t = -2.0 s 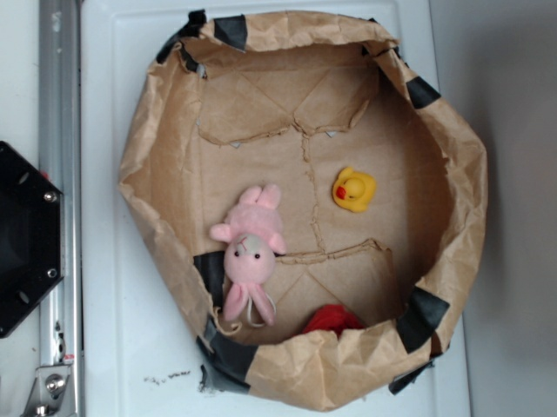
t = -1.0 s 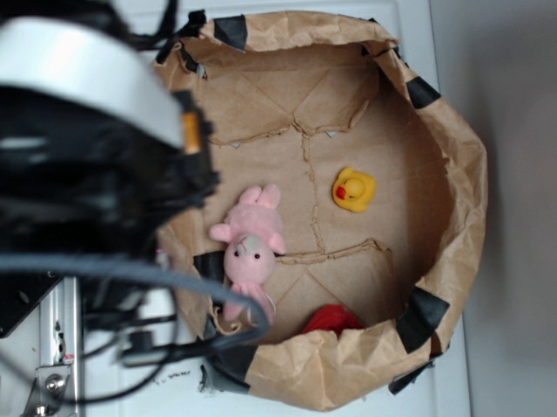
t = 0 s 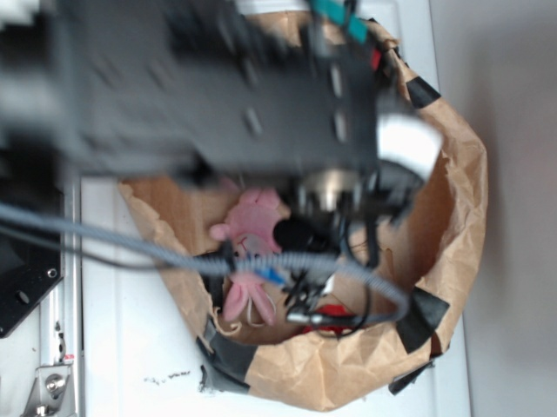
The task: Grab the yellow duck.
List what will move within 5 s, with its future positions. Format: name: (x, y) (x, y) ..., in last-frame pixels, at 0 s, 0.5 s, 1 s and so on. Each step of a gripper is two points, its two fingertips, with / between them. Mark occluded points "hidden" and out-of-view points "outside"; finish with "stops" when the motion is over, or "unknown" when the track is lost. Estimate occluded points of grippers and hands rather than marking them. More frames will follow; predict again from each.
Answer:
yellow rubber duck: hidden (354, 189) hidden hidden (354, 189) (355, 188) (355, 188) (322, 194) (288, 201) stops
black robot gripper: (313, 274)/(324, 187) (309, 243)/(315, 164) (338, 233)/(338, 157) (362, 229)/(357, 155) (383, 228)/(374, 156) (388, 206)/(381, 162) (393, 191)/(386, 167) (373, 218)/(366, 167) (353, 246)/(346, 168) (344, 252)/(337, 171) (328, 255)/(321, 174)

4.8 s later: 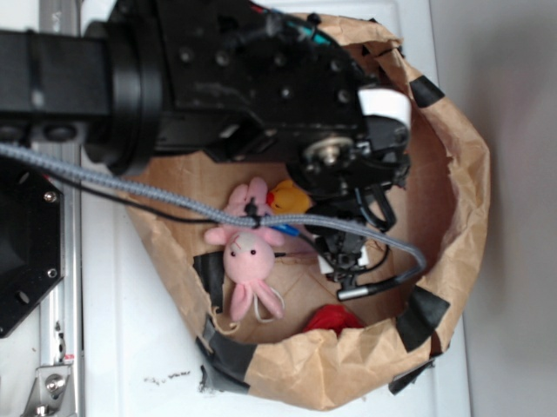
pink plush bunny: (248, 246) (248, 246) (248, 246) (248, 246) (248, 246) (246, 245) (241, 244) (239, 244) (241, 241) stops
black robot gripper: (338, 255)/(331, 174) (319, 255)/(312, 175) (319, 259)/(314, 183) (322, 262)/(317, 189) (328, 260)/(322, 189) (301, 253)/(298, 179) (276, 242)/(272, 165) (271, 237)/(267, 162) (282, 236)/(276, 162) (286, 229)/(281, 166) (285, 217)/(283, 172)

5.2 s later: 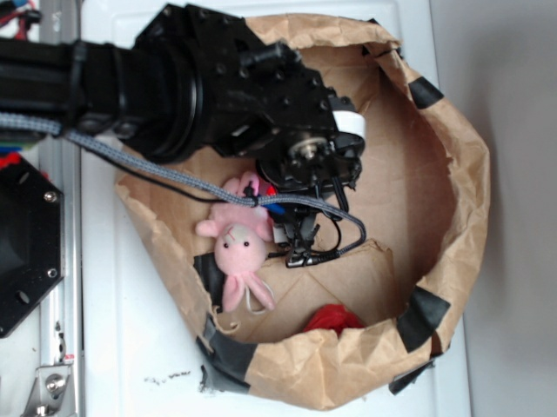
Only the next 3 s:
yellow rubber duck: (286, 189) (287, 188) hidden hidden hidden (358, 144) (258, 228)
pink plush bunny: (239, 238) (239, 238) (239, 238) (221, 240) (251, 232) (245, 230) (245, 230)
black robot gripper: (287, 209)/(285, 173) (288, 207)/(285, 172) (288, 207)/(285, 172) (259, 203)/(258, 167) (285, 172)/(282, 131) (368, 166)/(358, 121) (261, 252)/(262, 207)

